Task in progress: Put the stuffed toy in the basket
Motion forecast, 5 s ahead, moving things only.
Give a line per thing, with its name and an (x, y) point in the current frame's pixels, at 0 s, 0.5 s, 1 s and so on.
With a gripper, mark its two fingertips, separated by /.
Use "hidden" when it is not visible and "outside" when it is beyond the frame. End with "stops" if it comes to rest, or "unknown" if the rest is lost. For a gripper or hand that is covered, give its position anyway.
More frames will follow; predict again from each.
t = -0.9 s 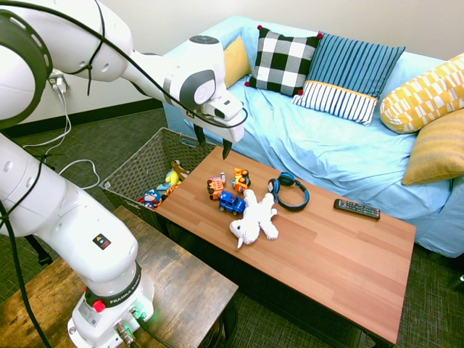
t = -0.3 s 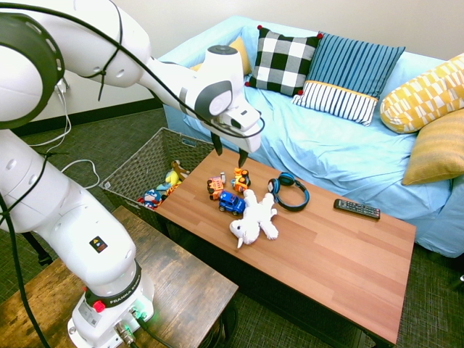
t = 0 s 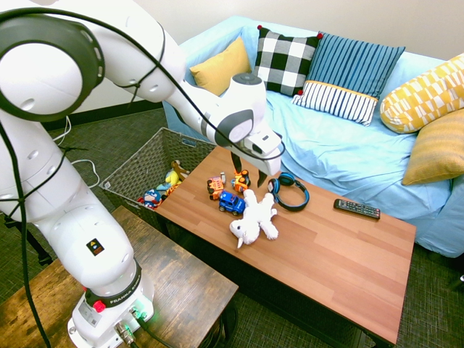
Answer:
white plush lamb: (254, 219) (254, 219) (254, 219) (254, 220) (255, 221) (254, 209) (251, 183) (239, 162) (215, 148) (190, 134) (176, 134)
gripper: (260, 185)/(241, 172) (261, 209)/(244, 196) (262, 223)/(246, 209) (261, 228)/(246, 215) (260, 228)/(247, 217) (259, 224)/(252, 217) (260, 194)/(257, 191) (242, 147)/(239, 145) (213, 123)/(210, 122) (186, 118)/(184, 116) (173, 136)/(171, 134)

